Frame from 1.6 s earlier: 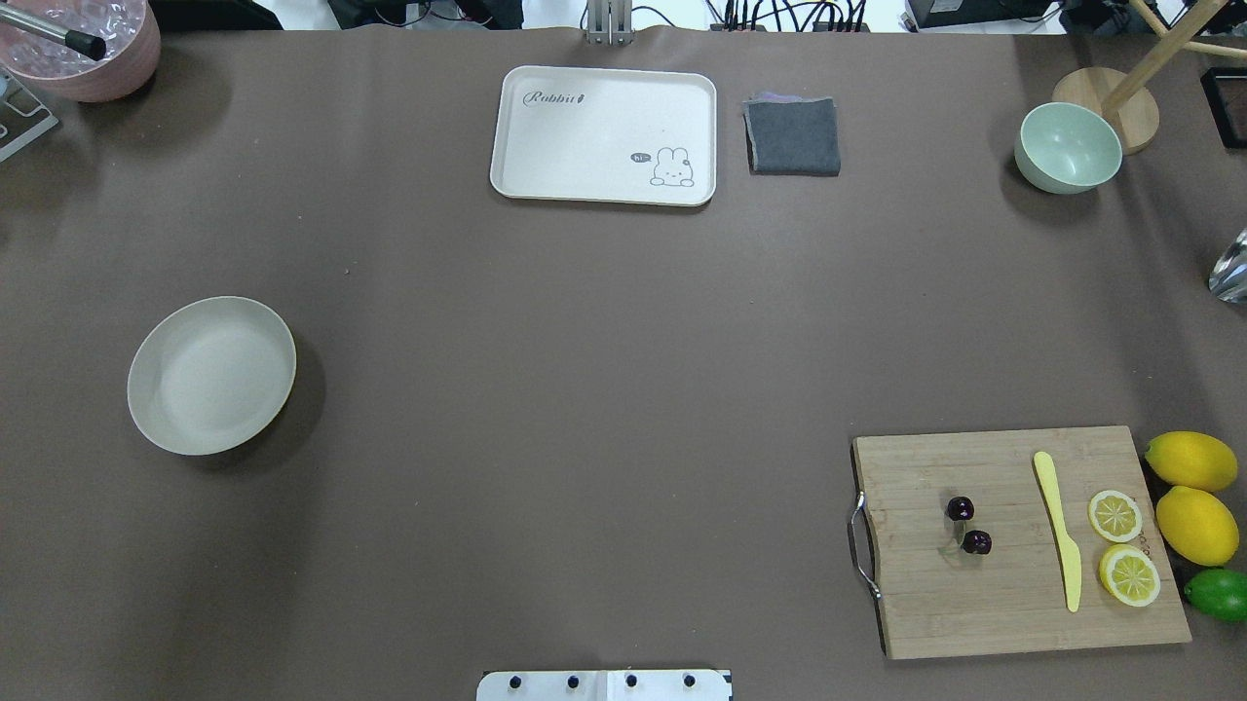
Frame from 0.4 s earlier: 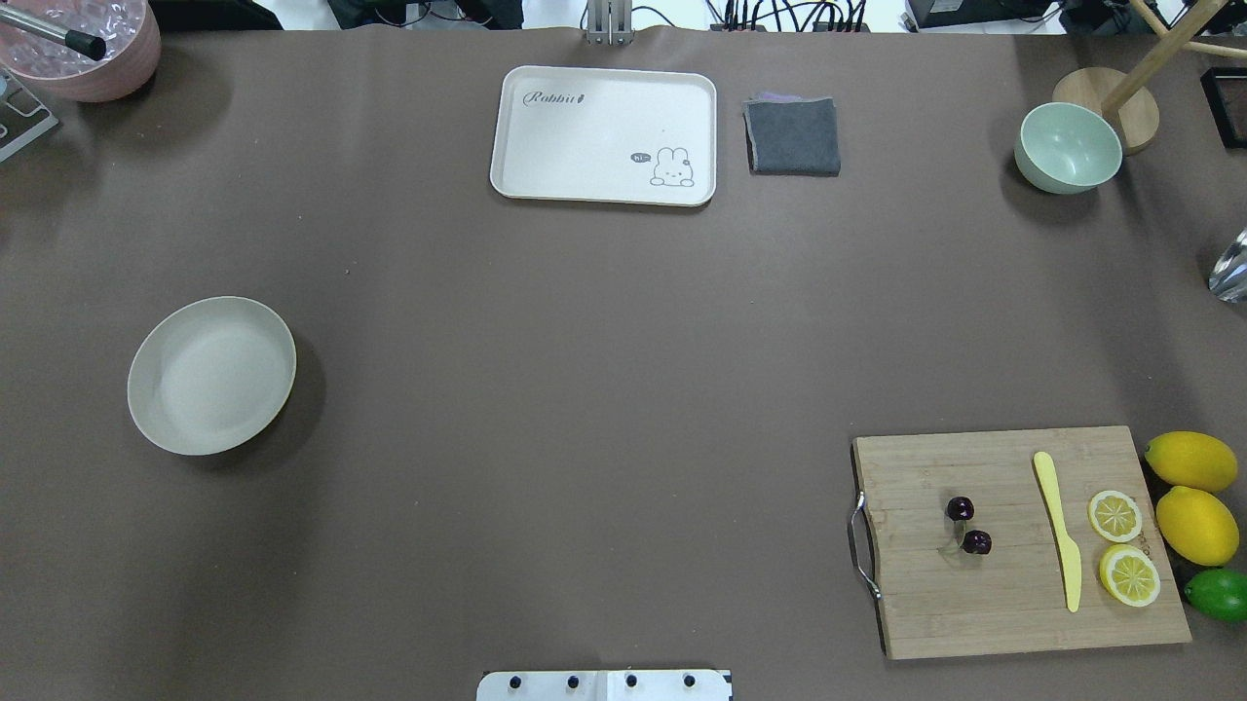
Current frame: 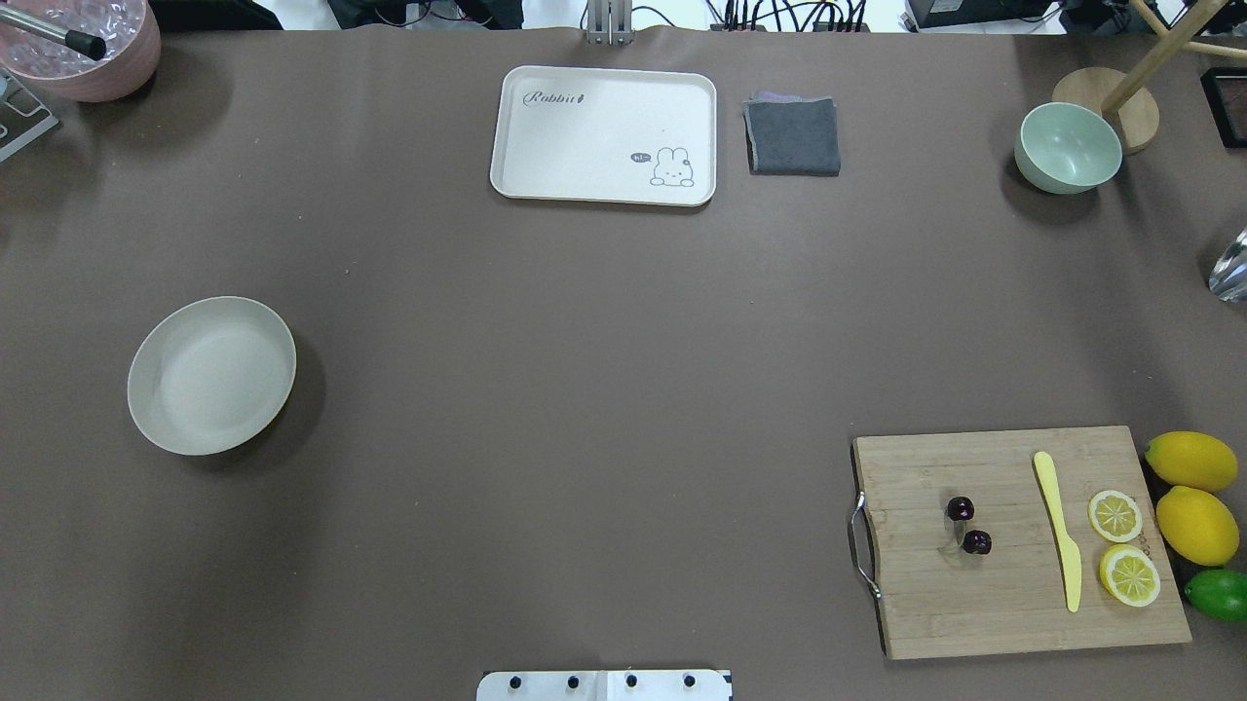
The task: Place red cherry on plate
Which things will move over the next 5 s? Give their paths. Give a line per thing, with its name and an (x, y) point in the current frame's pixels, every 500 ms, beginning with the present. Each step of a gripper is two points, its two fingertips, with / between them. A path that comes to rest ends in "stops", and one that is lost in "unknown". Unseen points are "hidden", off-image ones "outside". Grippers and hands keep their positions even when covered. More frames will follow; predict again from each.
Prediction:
round cream plate: (210, 376) (210, 376) (210, 376) (210, 376) (210, 376) (210, 376) (217, 376) (239, 364) (326, 346) (426, 347) (510, 350)
robot's left gripper: outside outside outside outside (10, 341)/(64, 345) (111, 364)/(156, 363) (152, 368)/(162, 368) (165, 364)/(167, 364) (257, 348)/(259, 348) (401, 347)/(403, 346) (510, 355)/(513, 354)
robot's right gripper: outside outside outside outside (1240, 265)/outside stops

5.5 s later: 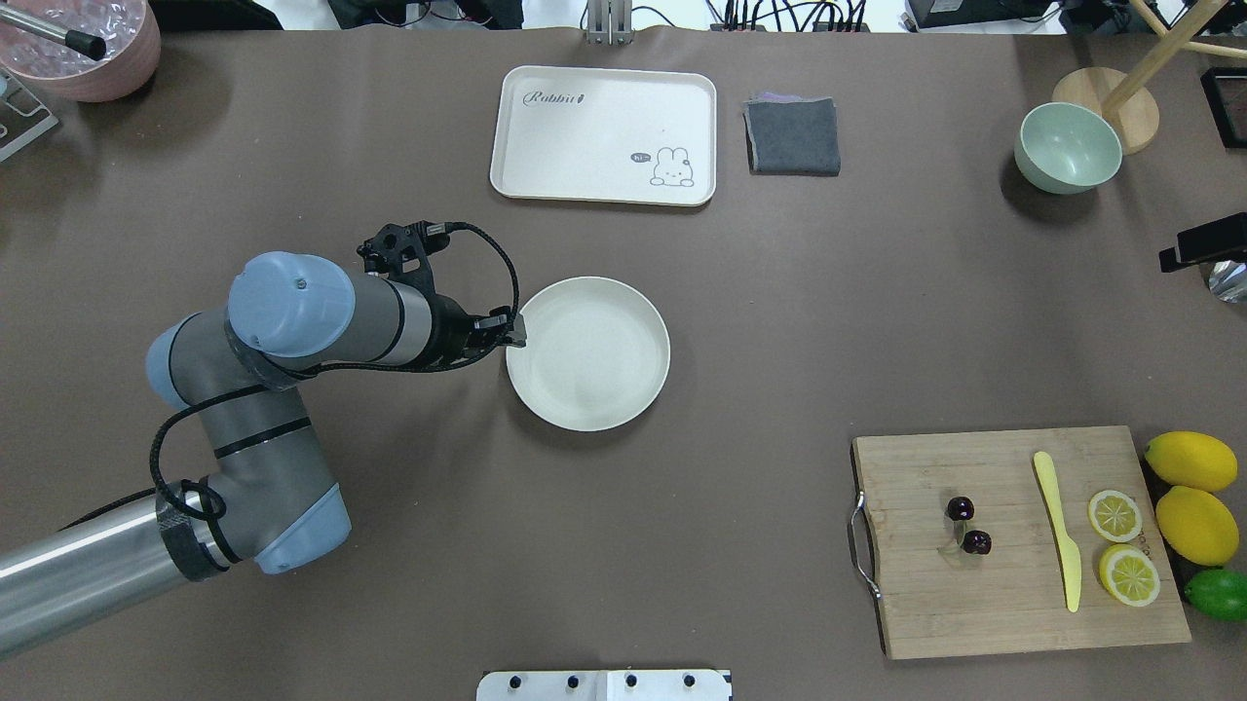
pair of dark red cherries: (968, 526) (968, 526) (968, 526) (968, 526) (968, 526) (967, 525) (965, 522) (896, 490) (825, 456) (707, 392) (626, 348)
robot's left gripper: (487, 350)/(523, 341) (301, 261)/(382, 250) outside/(90, 184) outside outside outside outside stops
robot's right gripper: (1198, 265)/outside (1117, 307)/(1199, 314) (1039, 405)/(1119, 411) (973, 483)/(1053, 483) (954, 518)/(1024, 517) (948, 517)/(1000, 517) (960, 511)/(980, 511) (920, 491)/(940, 491) (827, 444)/(847, 445) (710, 378)/(729, 379) (623, 326)/(643, 329)

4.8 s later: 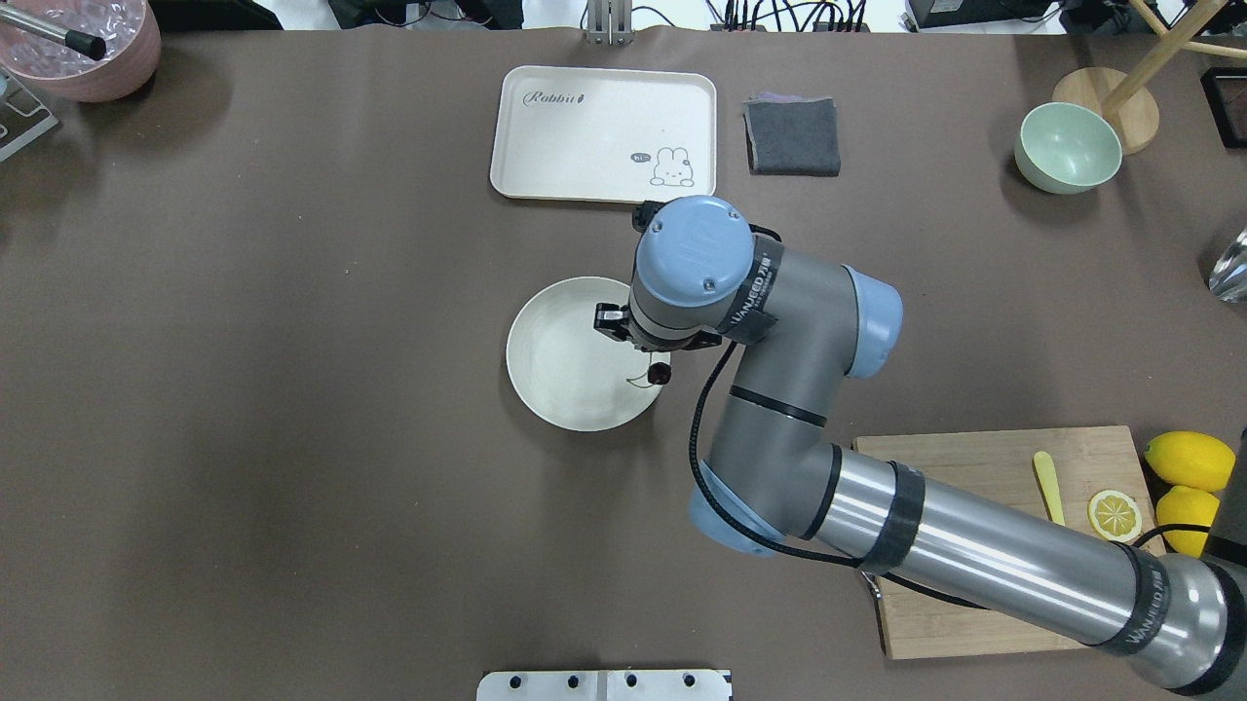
pair of dark red cherries: (653, 360) (606, 339) stops
robot's right gripper: (659, 346)/(678, 349) (606, 318)/(624, 322) (583, 308)/(641, 318) (659, 263)/(739, 264) (914, 191)/(995, 179) outside outside outside outside outside outside

